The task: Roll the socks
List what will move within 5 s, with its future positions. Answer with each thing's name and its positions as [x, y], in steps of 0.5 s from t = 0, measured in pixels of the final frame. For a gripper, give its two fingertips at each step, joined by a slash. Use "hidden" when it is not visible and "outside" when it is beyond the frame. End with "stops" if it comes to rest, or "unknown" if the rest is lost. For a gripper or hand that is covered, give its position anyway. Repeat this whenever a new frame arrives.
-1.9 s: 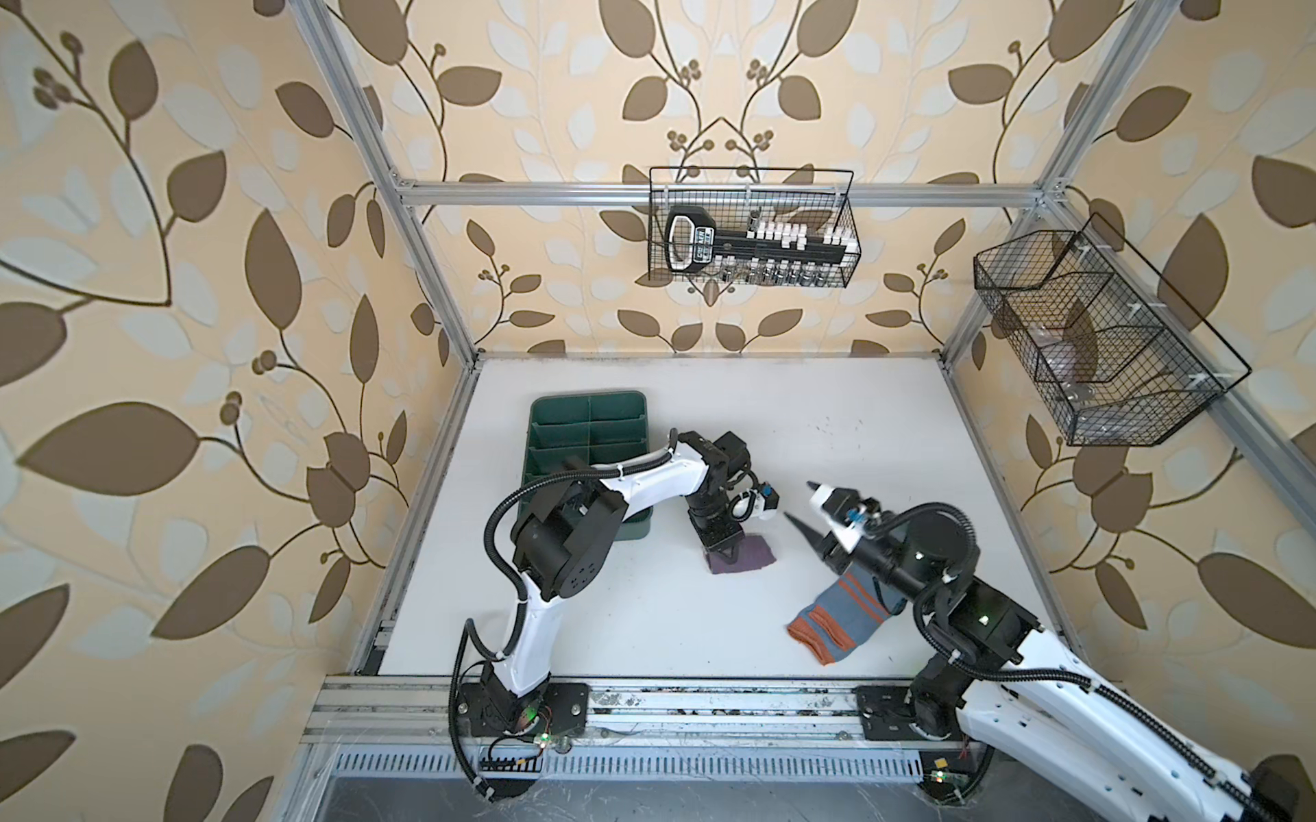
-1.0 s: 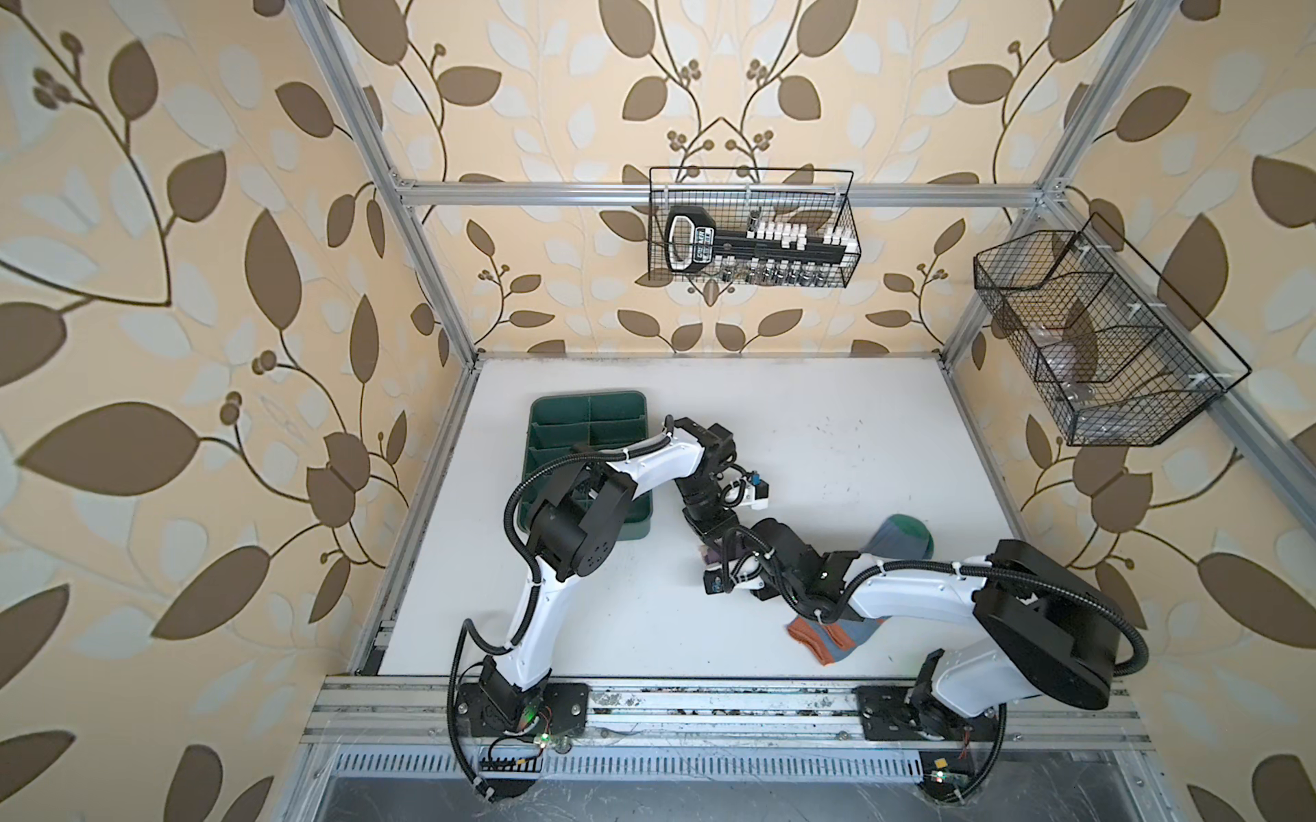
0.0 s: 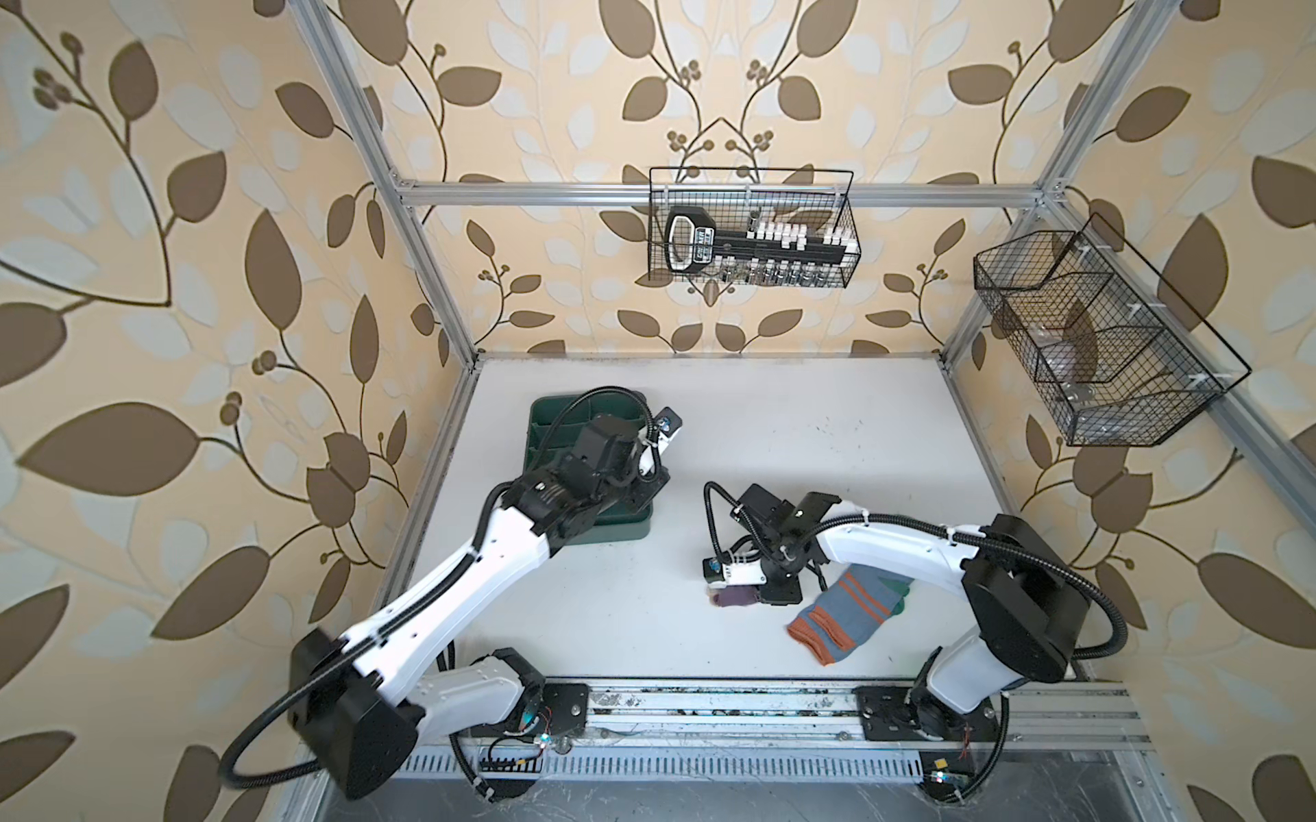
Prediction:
purple socks: [744, 592] [732, 567] [677, 477] hidden hidden hidden hidden hidden hidden [679, 510] [679, 510]
green divided organizer tray: [588, 466] [588, 466] [588, 466] [588, 467] [588, 469] [595, 480] [602, 491] [613, 495] [628, 494] [643, 493] [646, 493]
robot's left gripper: [640, 446]/[665, 472] [579, 464]/[609, 485] [504, 470]/[558, 476] [461, 489]/[521, 487] [455, 495]/[516, 493] [456, 495]/[517, 493] [462, 496]/[523, 495] [474, 494]/[534, 495] [476, 495]/[535, 496] [475, 496]/[538, 498] [527, 487]/[589, 487]
robot's right gripper: [759, 597]/[757, 588] [751, 595]/[751, 588] [699, 471]/[701, 462] [619, 451]/[620, 442] [634, 469]/[634, 461] [642, 478]/[641, 470] [639, 509]/[636, 502] [690, 519]/[688, 512] [685, 523]/[679, 500] [685, 512]/[675, 480] [741, 383]/[780, 354]

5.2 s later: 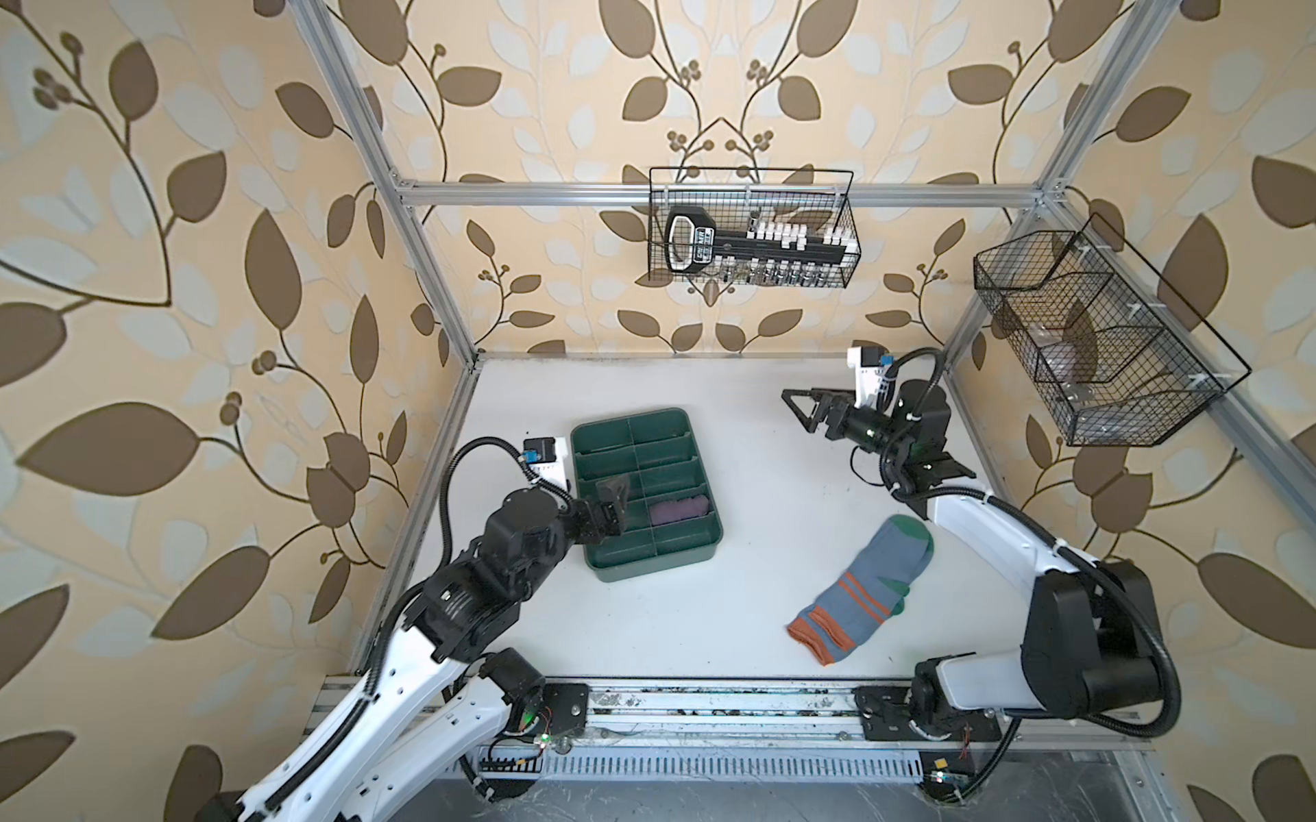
purple socks: [679, 510] [679, 510] [679, 510] [672, 502] [654, 483] [637, 464] [629, 458] stops
green divided organizer tray: [646, 493] [646, 493] [646, 493] [640, 485] [625, 463] [610, 442] [600, 437] stops
blue socks with orange stripes: [864, 590] [864, 590] [864, 590] [864, 590] [864, 590] [864, 590] [864, 590] [863, 590] [860, 591] [839, 579] [794, 546]
robot's left gripper: [571, 483]/[626, 480] [606, 483]/[653, 467] [627, 485]/[658, 473] [630, 482]/[645, 479] [625, 465]/[626, 465] [610, 432]/[611, 432] [587, 427]/[604, 429] [538, 396]/[593, 383] [606, 463]/[658, 460] [599, 464]/[653, 462] [586, 469]/[641, 468]
robot's right gripper: [785, 391]/[810, 390] [832, 395]/[870, 392] [803, 468]/[828, 465] [796, 483]/[824, 478] [792, 490]/[819, 487] [807, 494]/[837, 495] [816, 495]/[854, 500] [855, 494]/[898, 507] [863, 532]/[906, 547] [822, 534]/[863, 541] [722, 486]/[758, 486]

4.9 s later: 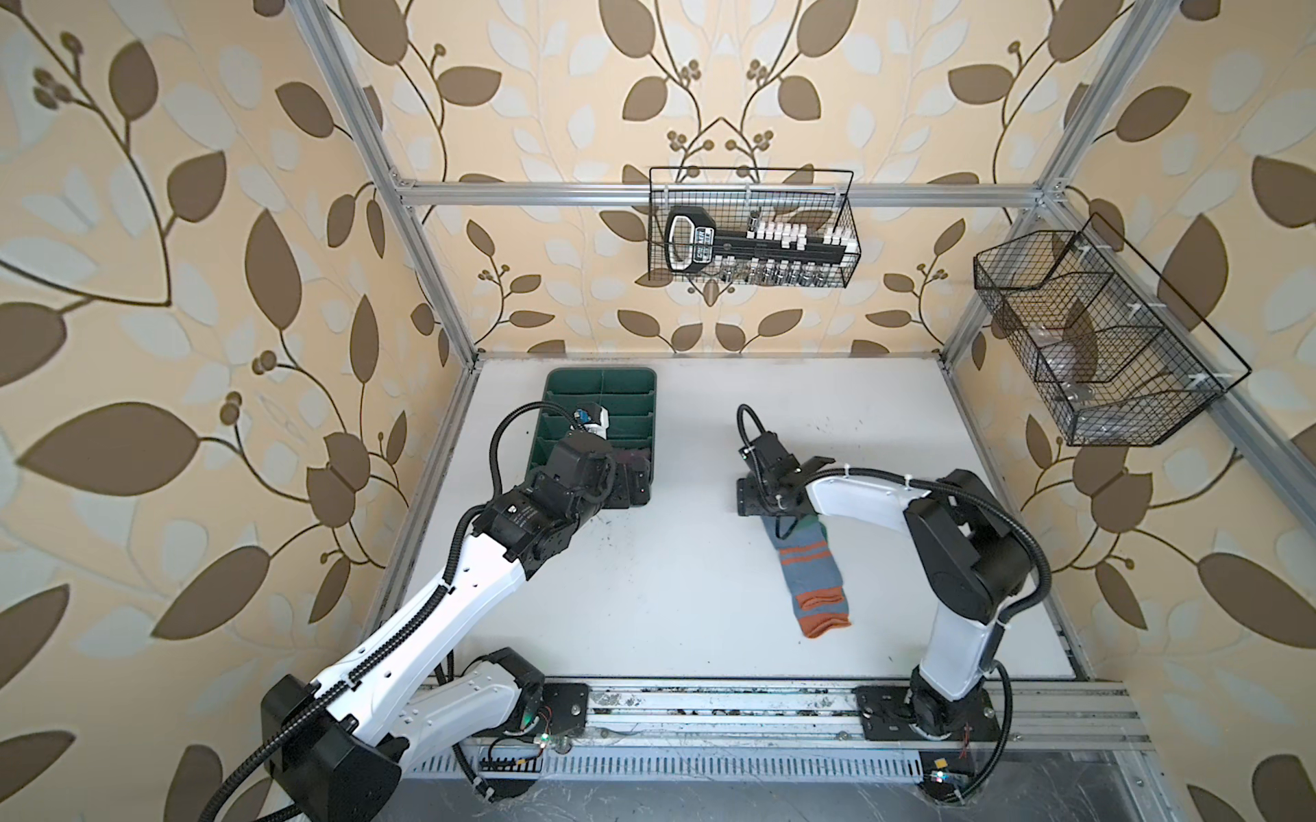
blue socks with orange stripes: [804, 557] [767, 516] stops
robot's left gripper: [590, 466]/[645, 465] [592, 476]/[647, 475] [655, 468]/[700, 466] [719, 459]/[743, 457] [727, 463]/[748, 461] [730, 460]/[752, 458] [730, 460]/[752, 457] [731, 458]/[753, 456] stops
robot's right gripper: [744, 500]/[780, 500] [714, 452]/[750, 453] [789, 476]/[826, 484] [817, 538]/[841, 549] [804, 539]/[822, 549] [799, 539]/[816, 548] [796, 546]/[800, 548] [799, 556]/[801, 557] [805, 565]/[806, 566] [807, 571]/[809, 572] [801, 552]/[822, 559]

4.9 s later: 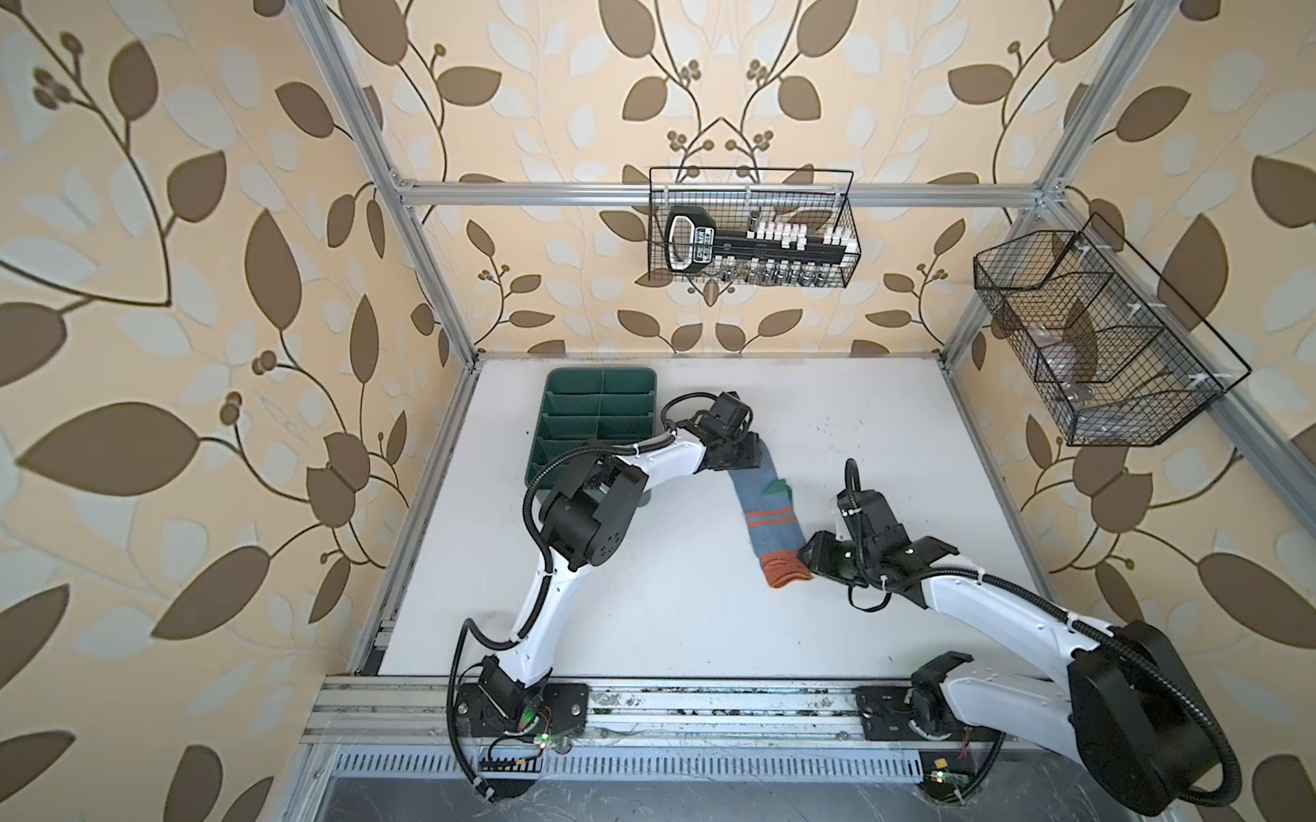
robot's left gripper: [739, 457]/[762, 456] [727, 457]/[770, 456] [709, 412]/[758, 417] [651, 456]/[703, 467] [638, 466]/[686, 471] [642, 517]/[685, 515] [644, 515]/[682, 513] [648, 510]/[686, 514] [657, 493]/[691, 523] [669, 513]/[690, 557] [682, 515]/[701, 557]
robot's right gripper: [800, 555]/[817, 561] [811, 523]/[835, 525] [823, 504]/[854, 507] [794, 539]/[824, 546] [791, 521]/[823, 524] [788, 526]/[820, 530] [797, 542]/[819, 545] [781, 574]/[800, 574] [772, 548]/[793, 529] [802, 609]/[800, 578] [783, 582]/[782, 552]

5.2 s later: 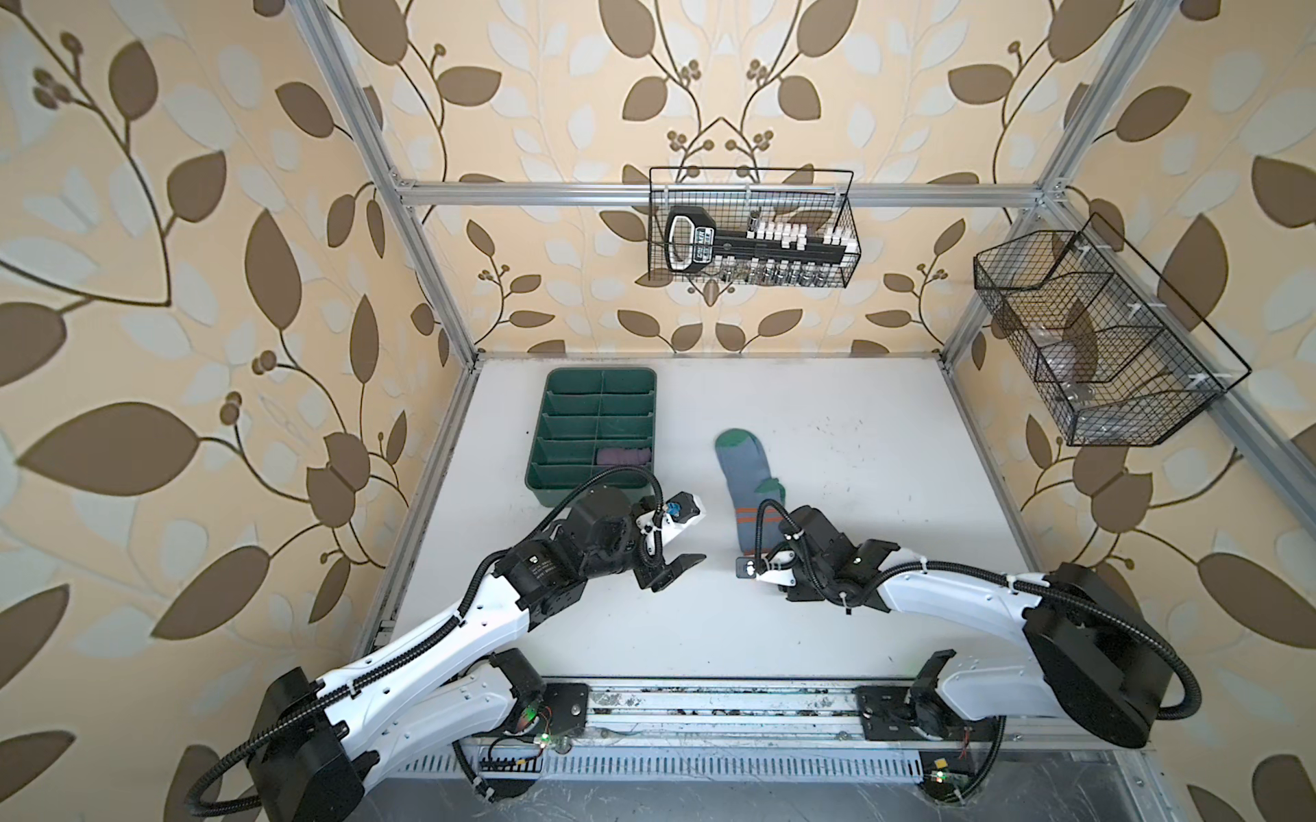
blue socks with orange stripes: [753, 503] [751, 518] [749, 530] [749, 532] [750, 531] [750, 530] [751, 534] [751, 534] [751, 532] [744, 529] [740, 531]
robot's left gripper: [683, 514]/[702, 556] [664, 516]/[684, 560] [656, 515]/[670, 563] [720, 586]/[709, 626] [733, 603]/[728, 624] [732, 589]/[731, 600] [734, 597]/[734, 599] [729, 602]/[730, 605] [732, 599]/[733, 600] [733, 600]/[734, 601] [705, 526]/[713, 539]
robot's right gripper: [778, 574]/[777, 554] [762, 589]/[761, 586] [758, 606]/[758, 605] [756, 602]/[756, 601] [755, 600]/[756, 599] [755, 599]/[755, 598] [760, 562]/[763, 550] [818, 495]/[832, 480] [786, 631]/[779, 581] [752, 597]/[751, 583] [758, 612]/[758, 610]

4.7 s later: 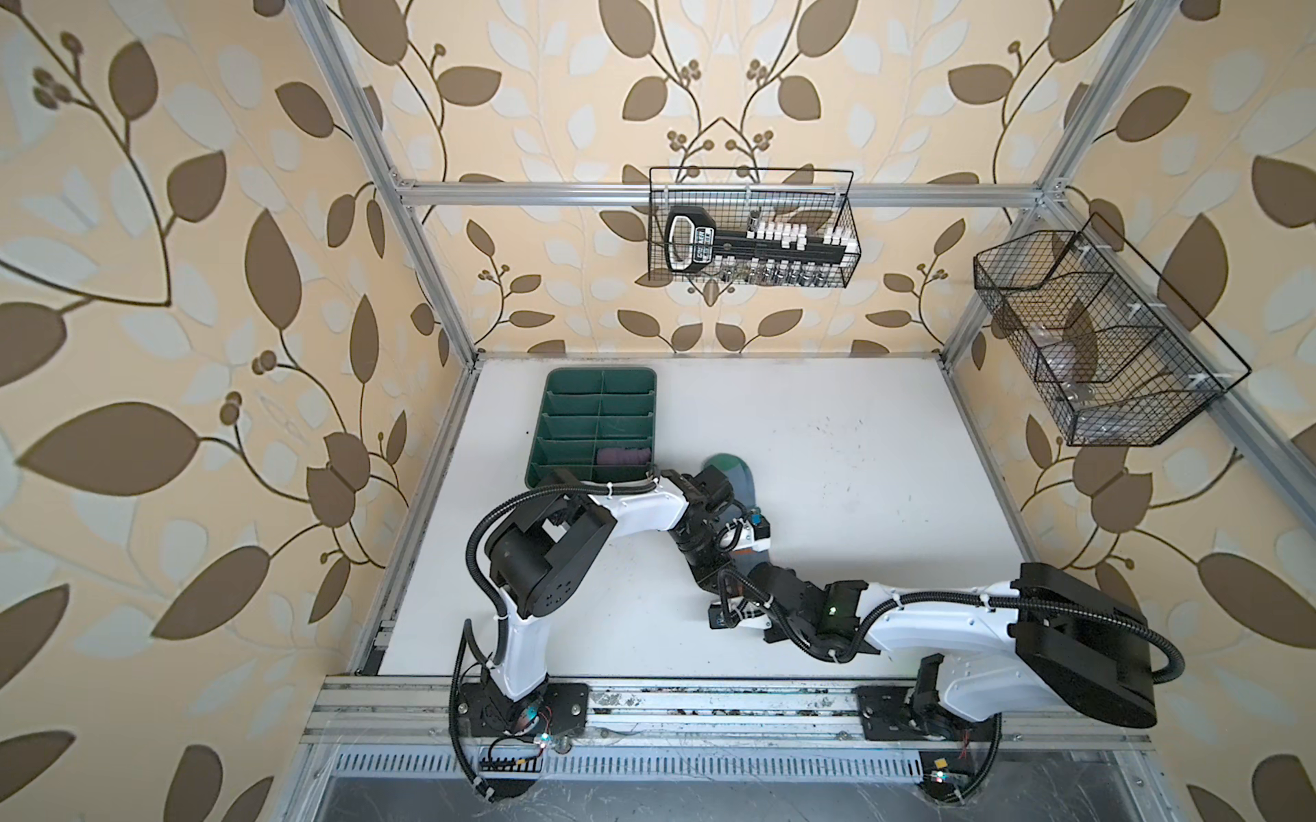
blue socks with orange stripes: [740, 526] [739, 535] [739, 544] [738, 550] [738, 549] [738, 551] [740, 555] [740, 555] [736, 551] [734, 555] [730, 561]
robot's left gripper: [732, 593]/[734, 597] [670, 484]/[682, 508] [719, 598]/[711, 621] [724, 630]/[721, 649] [731, 618]/[731, 620] [730, 623]/[730, 625] [739, 625]/[740, 628] [736, 618]/[737, 620] [734, 615]/[735, 617] [687, 514]/[695, 532] [644, 497]/[651, 528]
robot's right gripper: [755, 594]/[754, 592] [754, 620]/[754, 618] [747, 625]/[747, 623] [747, 625]/[747, 623] [747, 624]/[747, 621] [780, 560]/[793, 527] [850, 464]/[878, 445] [776, 635]/[770, 601] [750, 612]/[748, 600] [755, 619]/[755, 614] [740, 630]/[740, 626]

